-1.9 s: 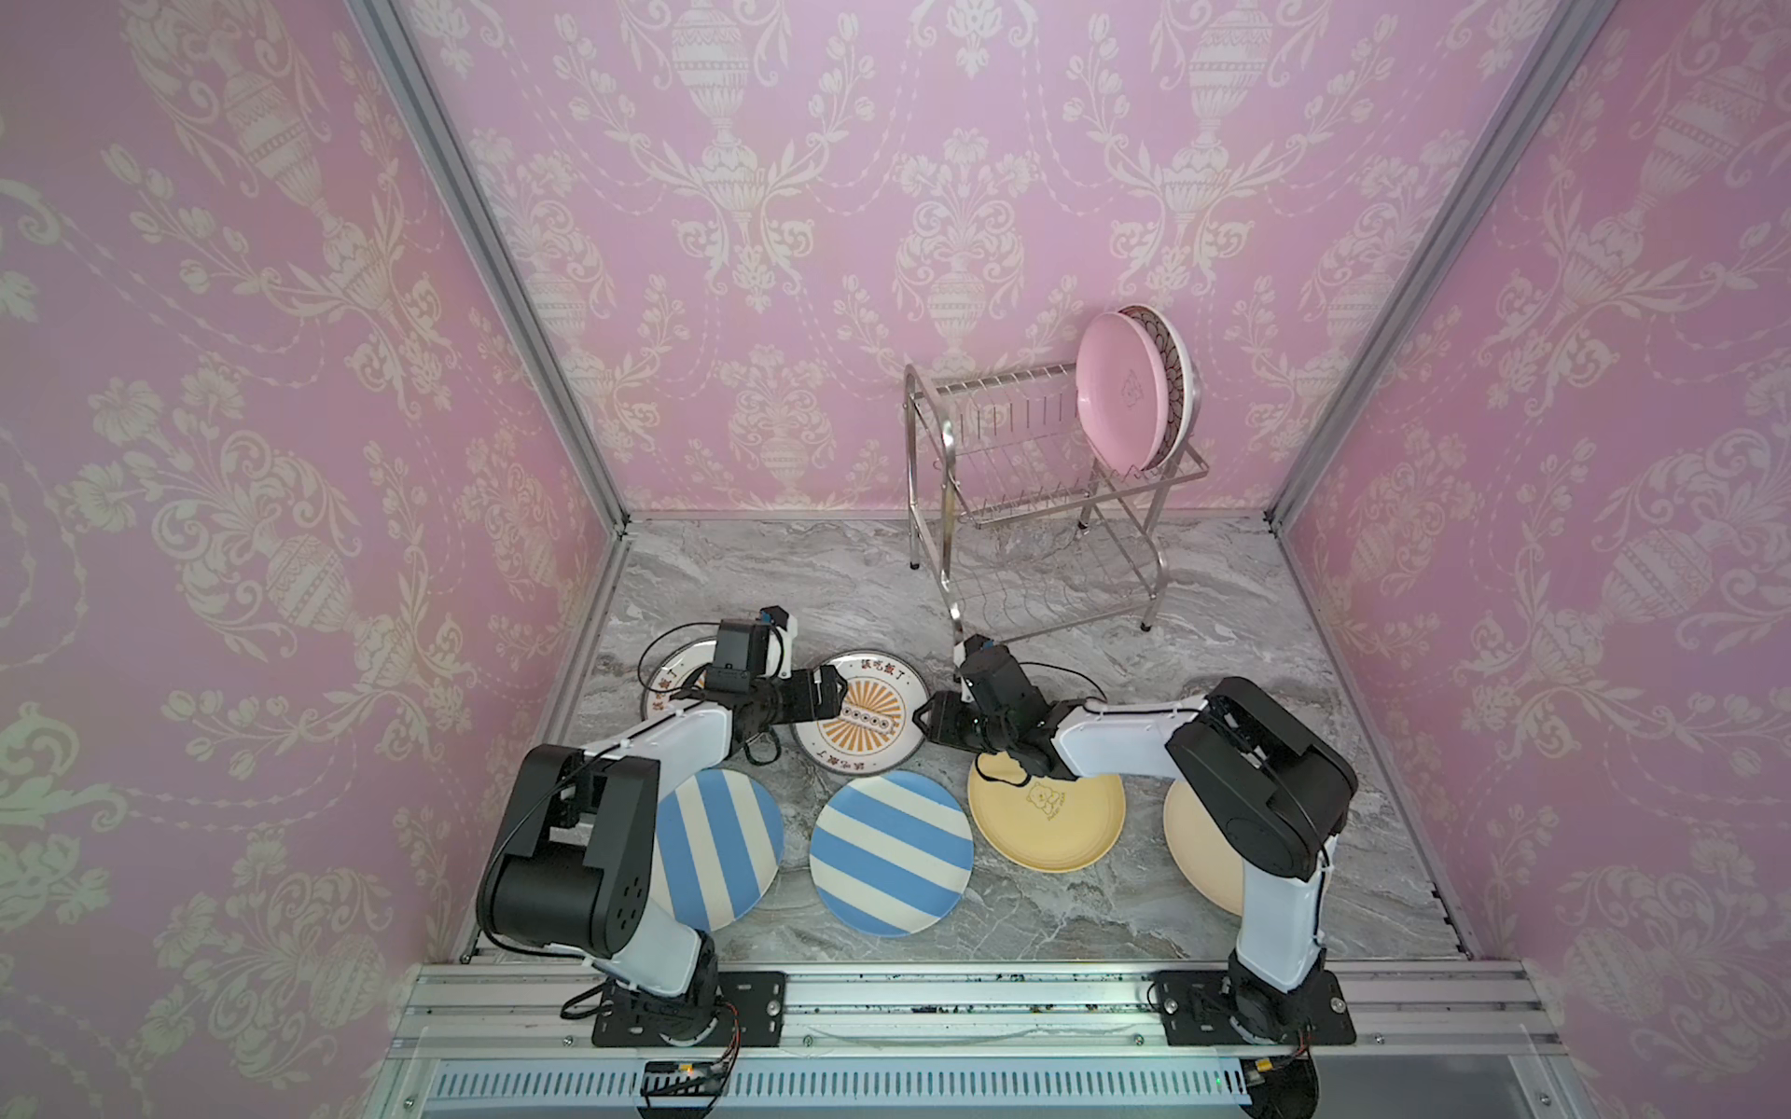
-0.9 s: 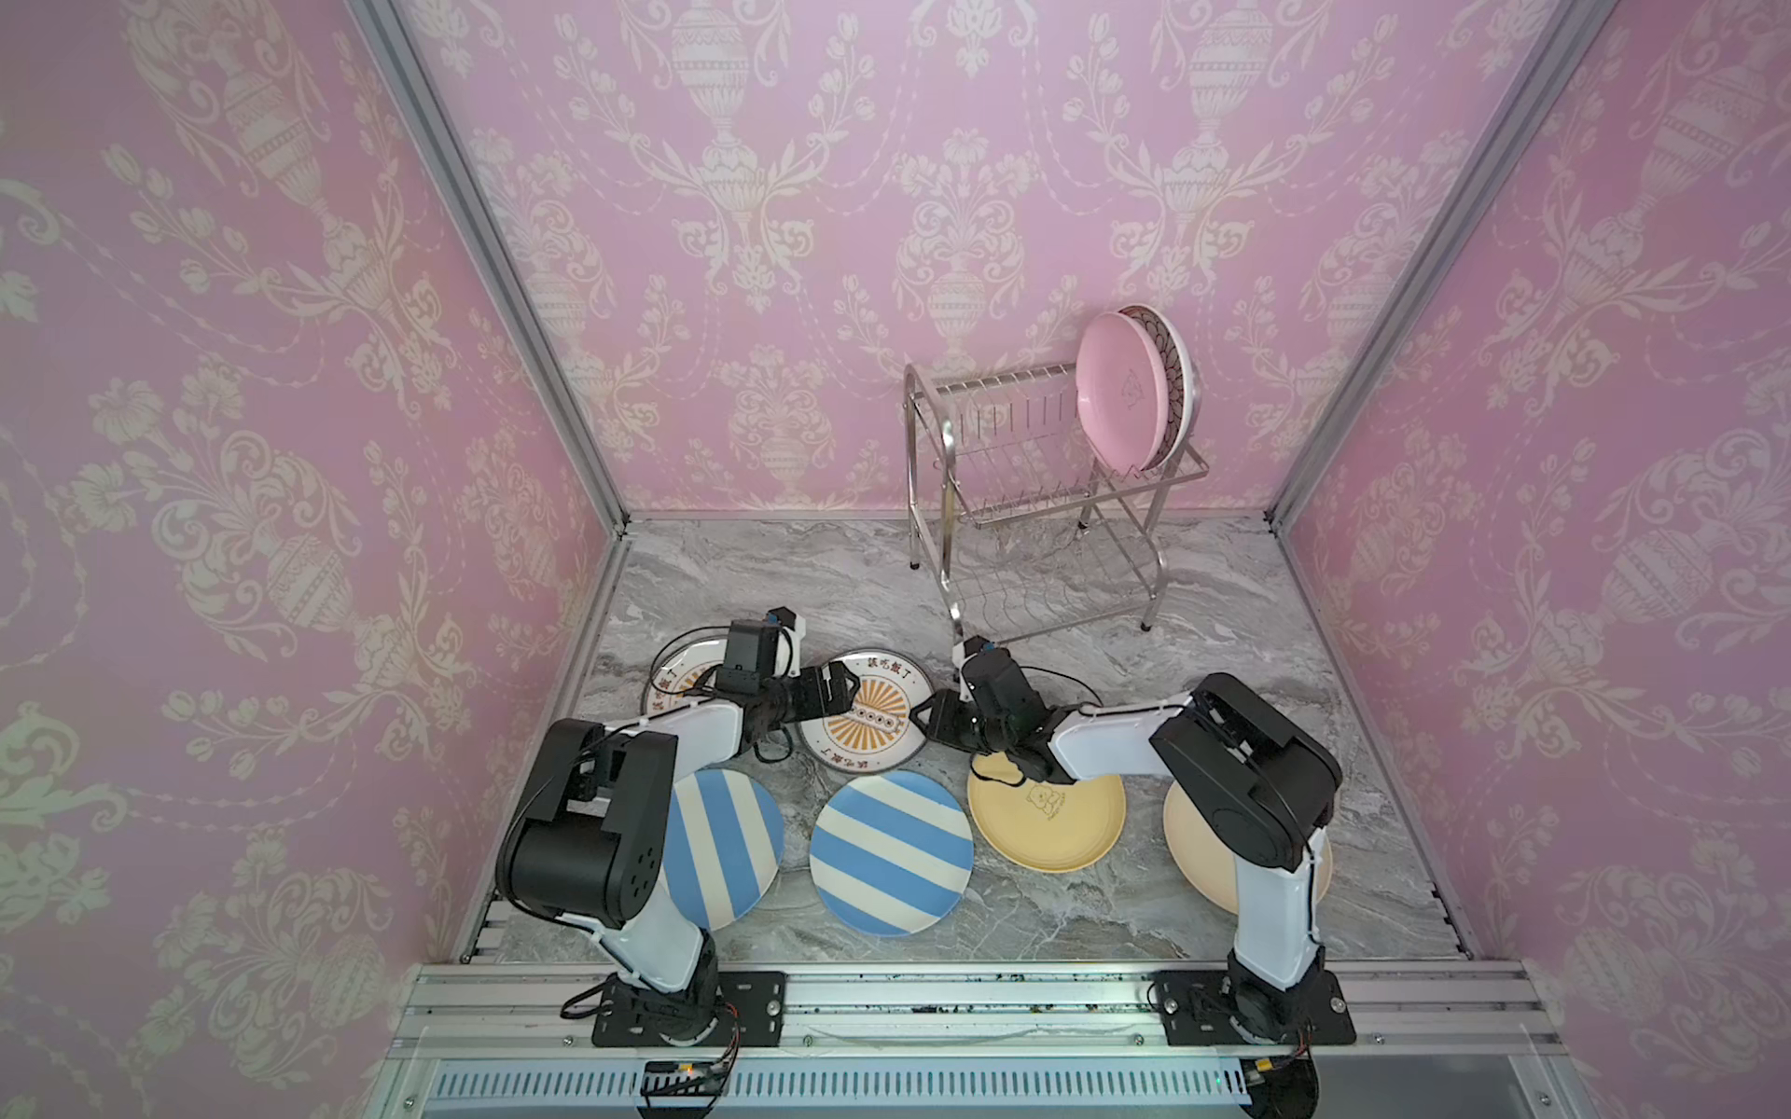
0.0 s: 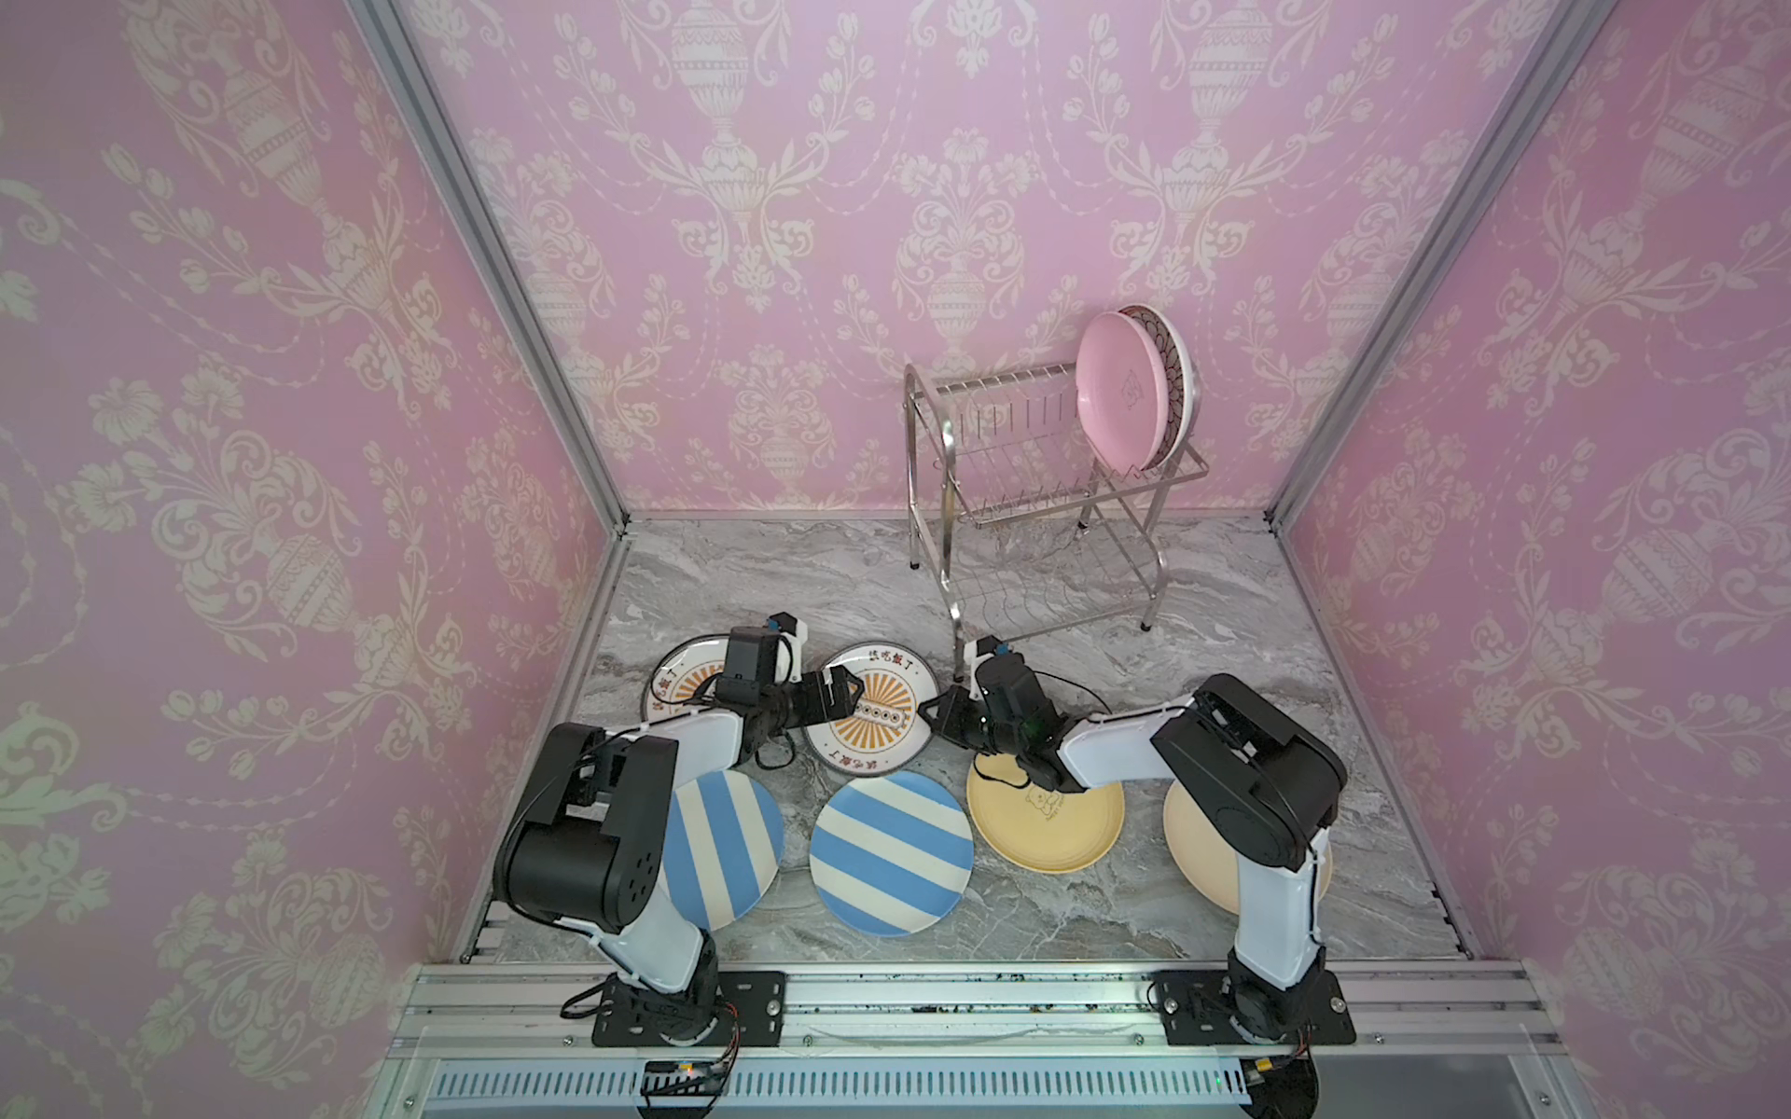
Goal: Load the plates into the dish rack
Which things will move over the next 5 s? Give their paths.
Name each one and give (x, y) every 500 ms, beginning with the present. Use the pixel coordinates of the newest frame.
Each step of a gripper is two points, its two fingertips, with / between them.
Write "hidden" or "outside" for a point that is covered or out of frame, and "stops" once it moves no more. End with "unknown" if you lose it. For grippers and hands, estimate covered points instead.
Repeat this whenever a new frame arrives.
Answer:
white plate with orange sunburst: (870, 708) (888, 722) (950, 701) (1068, 597) (1128, 487) (1123, 438) (1117, 390) stops
robot's left gripper: (810, 698)/(863, 687) (809, 687)/(863, 677) (782, 613)/(841, 608) (810, 600)/(865, 601) (828, 610)/(879, 614) (816, 626)/(869, 630) stops
robot's right gripper: (918, 708)/(921, 710) (928, 700)/(930, 701) (981, 691)/(985, 690) (1155, 602)/(1160, 602) (1195, 443)/(1200, 443) (1130, 362)/(1135, 361) (1154, 346)/(1159, 345) (1135, 365)/(1139, 364) stops

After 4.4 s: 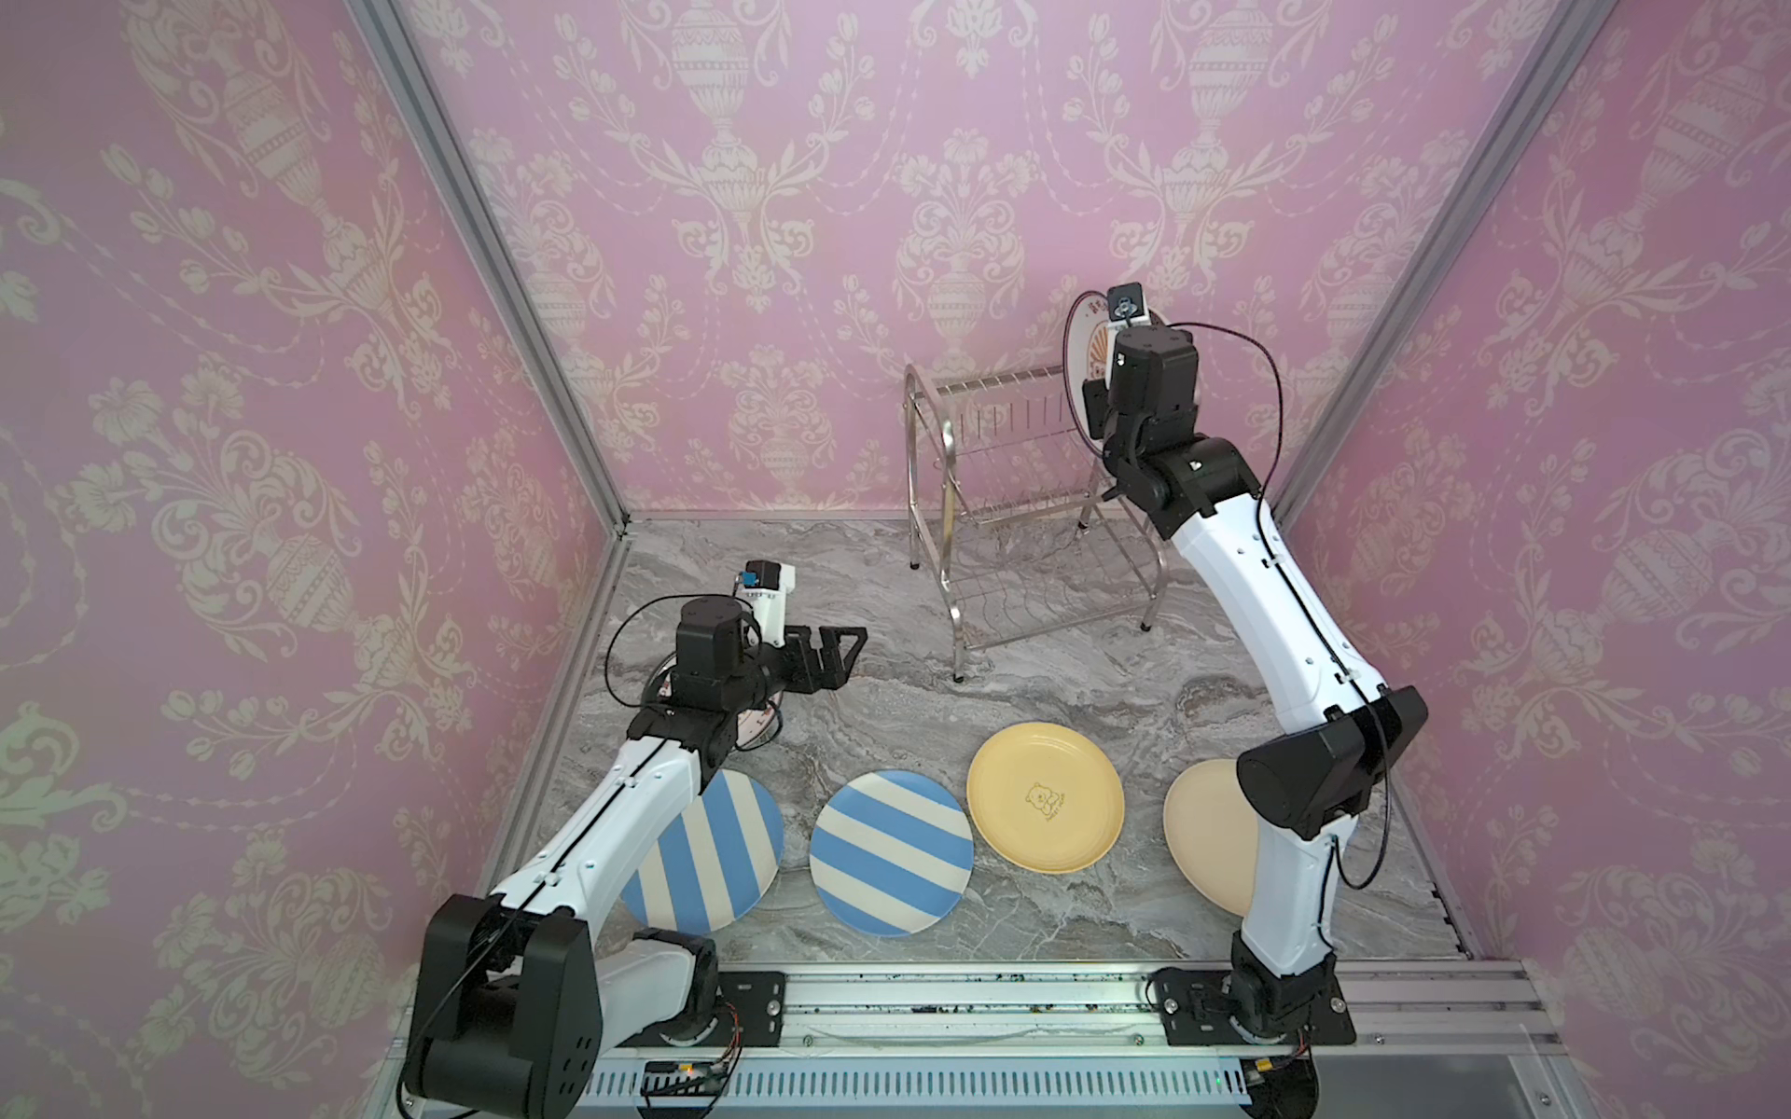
robot's left gripper: (810, 633)/(865, 635) (810, 633)/(865, 635) (810, 633)/(865, 635) (810, 633)/(865, 635) (809, 639)/(863, 642) (802, 641)/(859, 641) (787, 622)/(846, 621) (737, 602)/(805, 594) (627, 651)/(685, 614) (619, 672)/(675, 633) (621, 684)/(677, 646)
robot's right gripper: (1140, 363)/(1145, 363) (1142, 366)/(1146, 365) (1134, 374)/(1138, 373) (1125, 374)/(1149, 369) (1113, 371)/(1159, 361) (1157, 396)/(1225, 385) (1120, 585)/(1180, 577) (1010, 758)/(1060, 742) (813, 765)/(861, 739) (766, 759)/(809, 747) (776, 725)/(811, 727)

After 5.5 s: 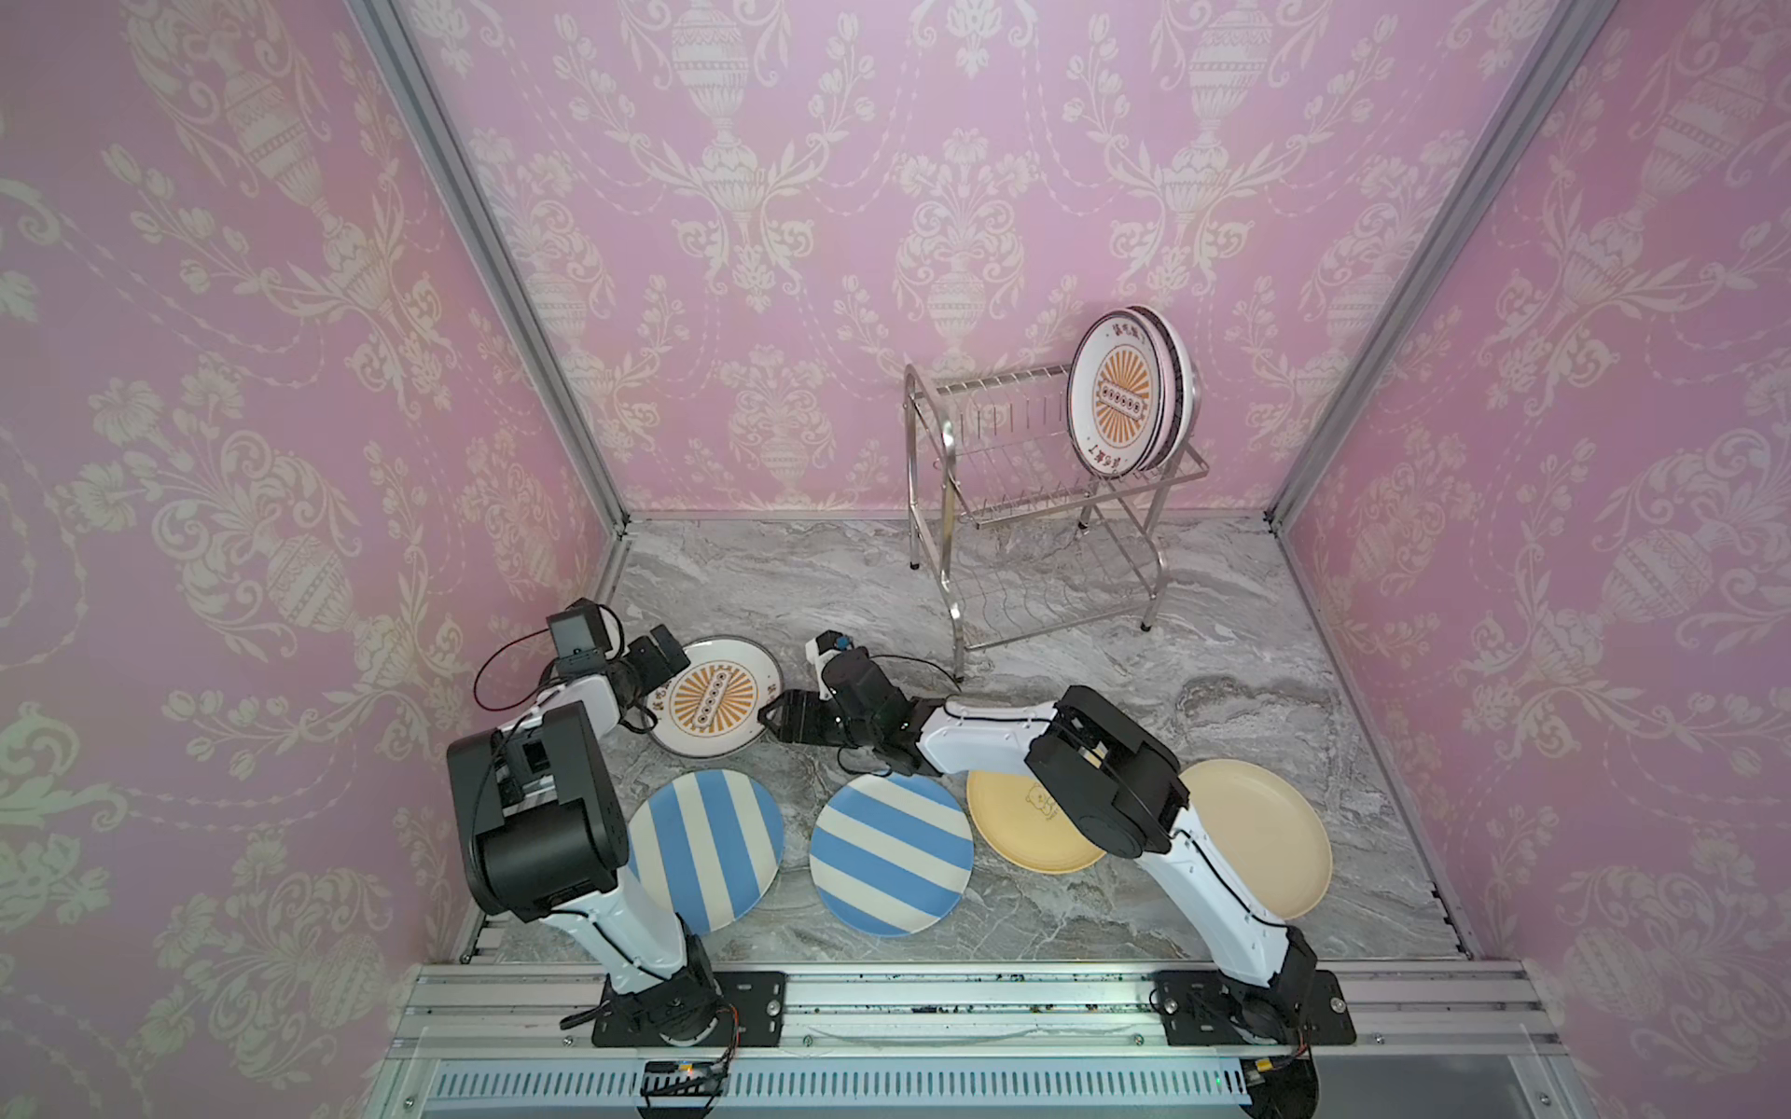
white plate with orange sunburst: (714, 697) (714, 697) (716, 697) (721, 693) (730, 692) (744, 692) (766, 688) (810, 684) (963, 656) (1141, 535) (1123, 413)
robot's left gripper: (624, 683)/(678, 646) (636, 675)/(687, 639) (648, 674)/(695, 638) (654, 669)/(702, 635) (669, 661)/(717, 629) (672, 670)/(720, 638) (663, 643)/(713, 613) (694, 590)/(753, 573) (759, 583)/(814, 576) (807, 594)/(856, 591) (850, 600)/(897, 601)
robot's right gripper: (759, 713)/(793, 716) (748, 706)/(780, 710) (746, 700)/(774, 704) (753, 698)/(774, 703) (763, 697)/(776, 701) (774, 694)/(779, 696) (792, 683)/(795, 683) (840, 663)/(844, 662) (1015, 653)/(1019, 651) (1211, 530)/(1217, 529) (1189, 388)/(1195, 387)

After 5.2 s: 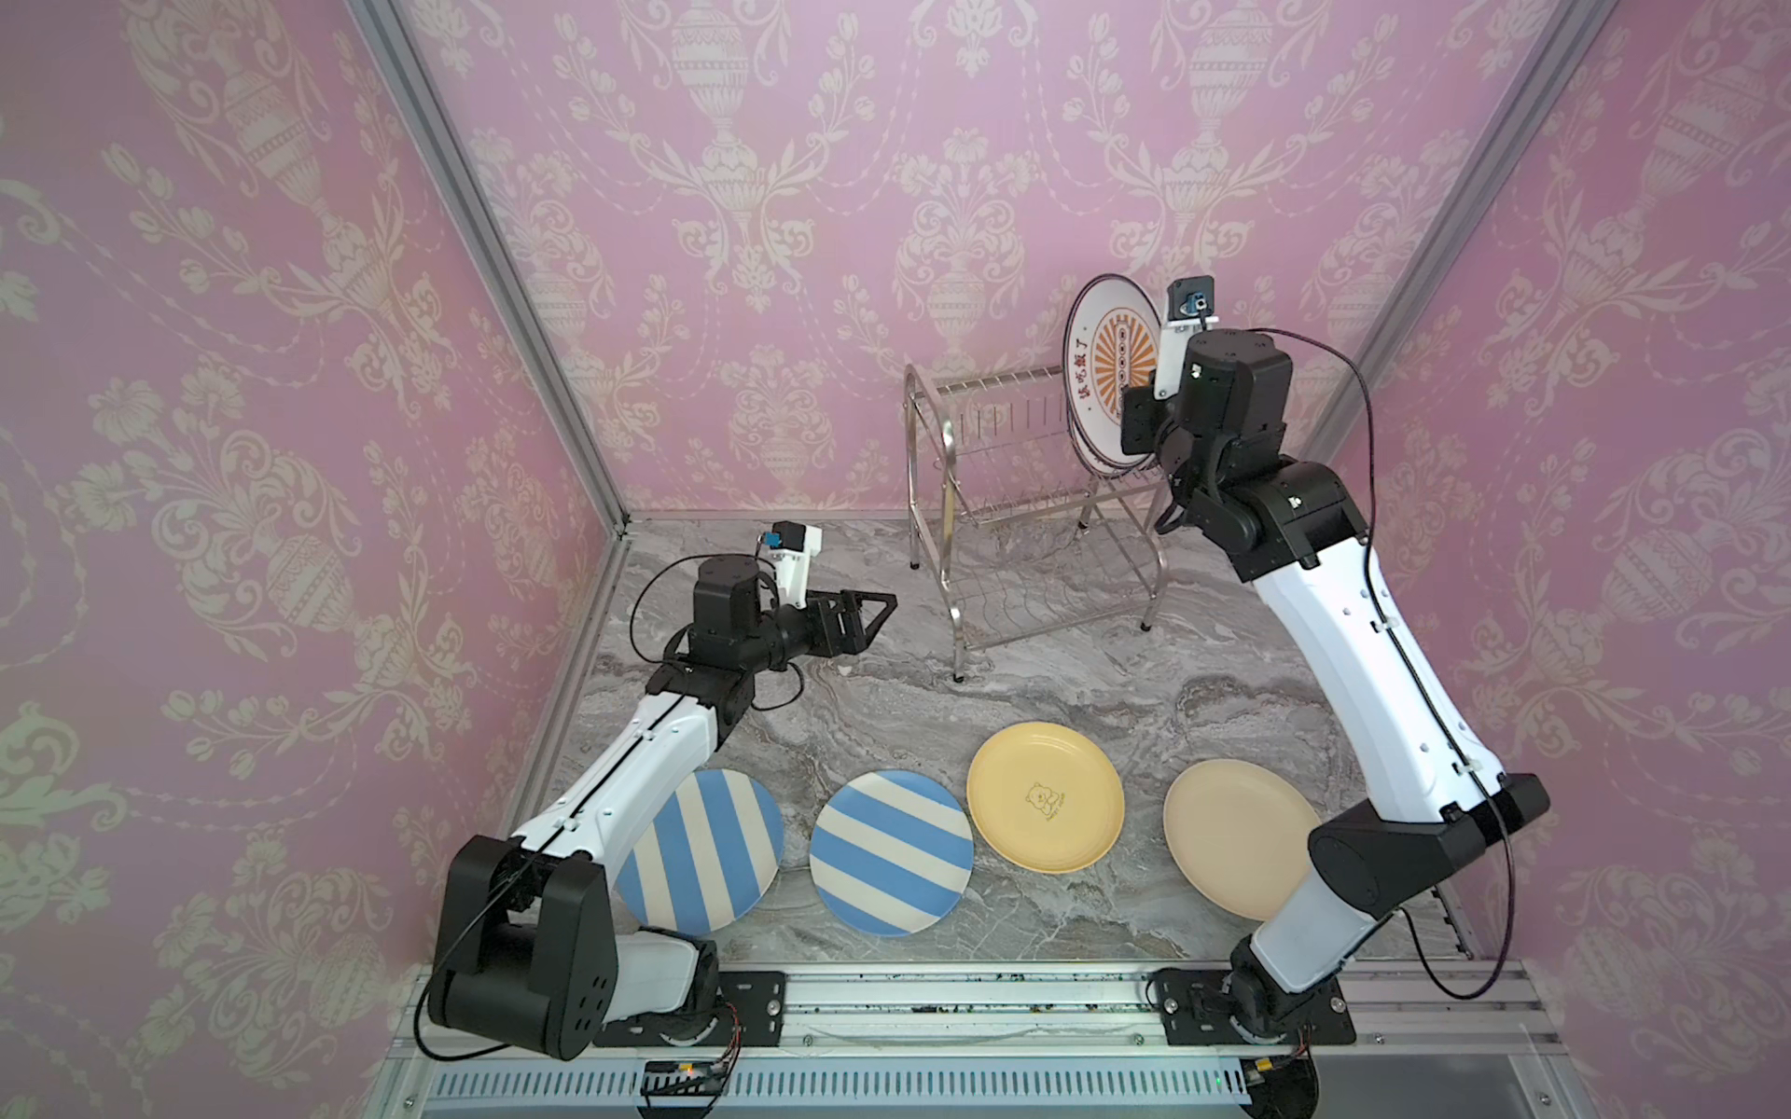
white plate with orange sunburst: (1117, 372) (1080, 385) (1091, 381) (1089, 382) (1087, 383) (1085, 382) (1083, 380) (1087, 382) (1091, 386) stops
robot's right gripper: (1160, 370)/(1166, 369) (1123, 379)/(1127, 378) (1127, 373)/(1132, 373) (1130, 360)/(1134, 359) (1120, 366)/(1125, 366) (1116, 371)/(1120, 370) (1116, 371)/(1121, 370) (1128, 361)/(1133, 361) (1122, 370)/(1126, 369) (1129, 373)/(1148, 369) (1116, 375)/(1155, 365)

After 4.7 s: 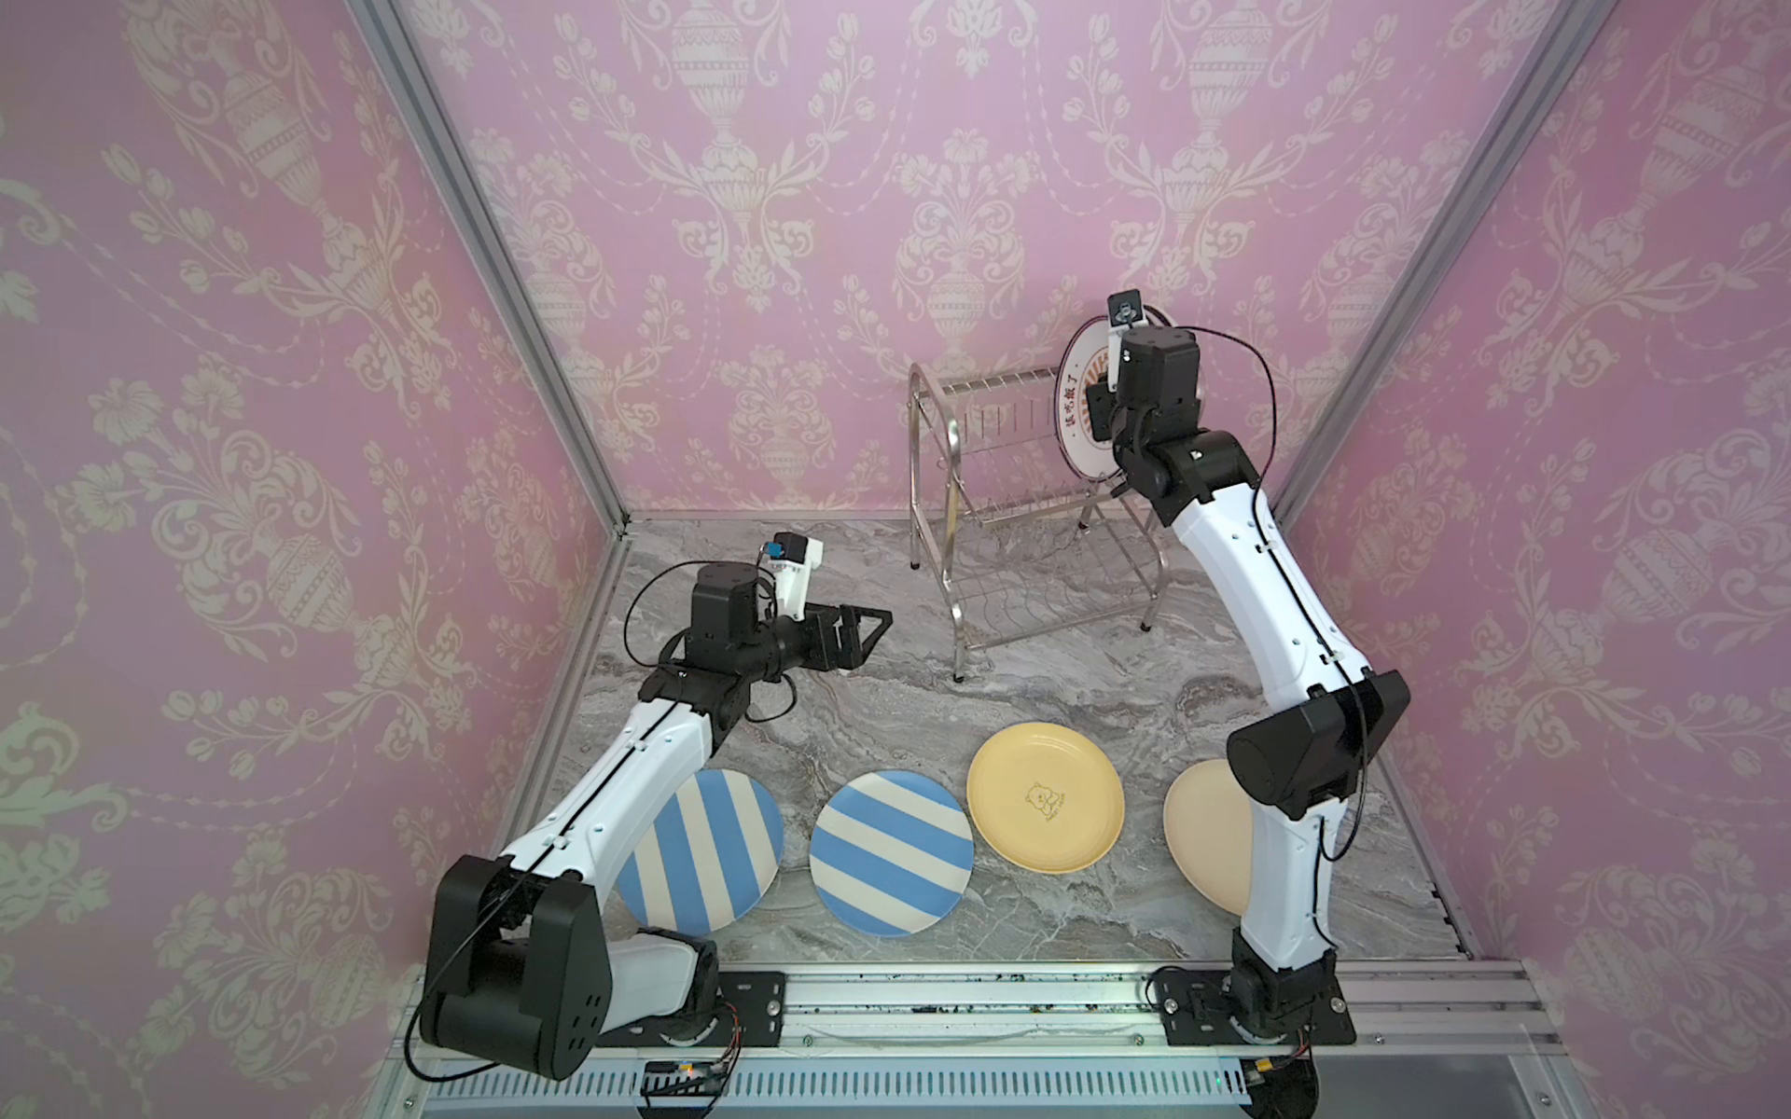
beige plate: (1248, 839) (1248, 839) (1248, 839) (1248, 839) (1248, 839) (1248, 839) (1248, 839) (1244, 833) (1199, 777) (1185, 752) (1184, 750)
robot's left gripper: (839, 613)/(890, 619) (835, 611)/(886, 617) (818, 606)/(874, 612) (819, 608)/(873, 617) (850, 642)/(898, 657) (907, 691)/(951, 714) (931, 704)/(973, 730) (936, 703)/(977, 729) (937, 700)/(978, 727) (935, 705)/(977, 732) (935, 676)/(978, 703)
robot's right gripper: (1126, 374)/(1150, 368) (1116, 374)/(1168, 362) (1157, 416)/(1227, 405) (1194, 624)/(1262, 630) (1166, 774)/(1224, 801) (1165, 774)/(1220, 808) (1159, 779)/(1210, 814) (1141, 761)/(1191, 793) (1106, 697)/(1154, 723) (1111, 628)/(1162, 648) (1236, 730)/(1289, 771)

